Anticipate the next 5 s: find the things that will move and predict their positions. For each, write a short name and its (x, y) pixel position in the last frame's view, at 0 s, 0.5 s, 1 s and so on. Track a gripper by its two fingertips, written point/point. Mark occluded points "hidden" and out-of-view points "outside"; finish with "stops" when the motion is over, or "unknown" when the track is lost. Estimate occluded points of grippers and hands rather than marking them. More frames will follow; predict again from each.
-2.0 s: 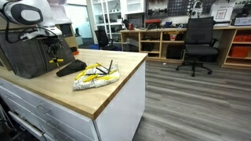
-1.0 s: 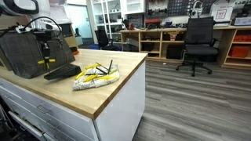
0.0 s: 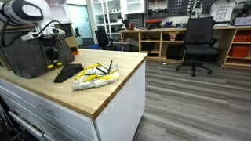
yellow T-handle hex key: (56, 69) (56, 64) (56, 56) (54, 61) (51, 65) (51, 63) (49, 60) (49, 57) (53, 66) stops
black wedge-shaped tool holder: (69, 72) (68, 67) (71, 58) (69, 65) (67, 71) (67, 68) (66, 64) (66, 62) (68, 71) stops
gripper: (56, 66)/(55, 66) (56, 61)/(55, 60) (56, 53)/(55, 53) (50, 60)/(49, 60) (51, 62)/(50, 62) (53, 62)/(52, 62) (50, 57)/(48, 57) (49, 54)/(48, 53) (53, 63)/(52, 63) stops

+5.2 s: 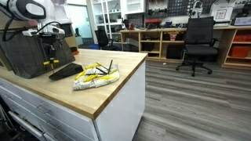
yellow T-handle hex key: (52, 67) (55, 67) (58, 67) (56, 64) (51, 60) (43, 62) (39, 61) (35, 60) (30, 59) (25, 58) (25, 56)
black wedge-shaped tool holder: (67, 72) (70, 70) (72, 70) (70, 67) (66, 63) (59, 68) (56, 68) (52, 68) (47, 67) (42, 67) (42, 66)
gripper: (52, 63)/(51, 63) (56, 63)/(55, 62) (57, 64)/(58, 63) (57, 59)/(58, 58) (50, 56)/(51, 55) (42, 59)/(42, 59) (40, 57)/(39, 56) (35, 56)/(33, 56) (34, 56)/(31, 56) (27, 54)/(23, 54) (27, 52)/(24, 52)

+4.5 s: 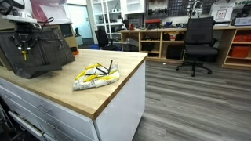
yellow T-handle hex key: (25, 58) (25, 56) (39, 53) (51, 52) (56, 54) (54, 55) (48, 54) (50, 56) (50, 58) (46, 58) (48, 63)
black wedge-shaped tool holder: (42, 67) (42, 66) (55, 63) (67, 60) (72, 60) (71, 60) (64, 61) (66, 62) (66, 63) (63, 65) (61, 72)
gripper: (27, 54)/(24, 54) (27, 52)/(23, 52) (43, 48)/(40, 48) (53, 49)/(50, 49) (60, 50)/(58, 50) (53, 51)/(51, 51) (48, 50)/(46, 50) (51, 50)/(49, 50) (50, 54)/(48, 54) (47, 52)/(45, 52) (46, 64)/(45, 64)

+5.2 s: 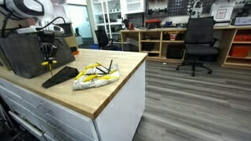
yellow T-handle hex key: (50, 67) (52, 55) (59, 51) (71, 49) (82, 48) (92, 52) (96, 60) (92, 68) (87, 73) stops
gripper: (51, 64)/(49, 64) (51, 51)/(50, 51) (57, 48)/(56, 48) (71, 44)/(70, 44) (80, 46)/(80, 46) (91, 49)/(90, 50) (95, 58)/(95, 58) (89, 64)/(88, 65) (76, 62)/(72, 63) (58, 56)/(55, 55) (51, 67)/(48, 65)

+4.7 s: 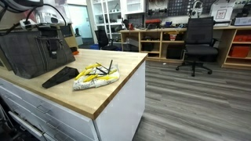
gripper: (55, 59)/(52, 57) (49, 71)/(47, 70) (52, 76)/(51, 76) (56, 78)/(56, 78) (61, 80)/(61, 80) (60, 80)/(60, 80) (60, 80)/(60, 80) (63, 77)/(63, 77) (63, 75)/(63, 74) (65, 72)/(65, 72) (56, 65)/(56, 65)

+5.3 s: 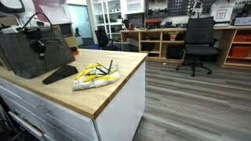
gripper: (43, 59)/(43, 59) (22, 44)/(22, 44) (26, 49)/(26, 49) (37, 68)/(37, 68) (37, 77)/(37, 77) (40, 81)/(40, 81) (43, 79)/(43, 79) (47, 78)/(47, 78) (44, 74)/(44, 74) (48, 62)/(48, 62) (44, 53)/(44, 53)

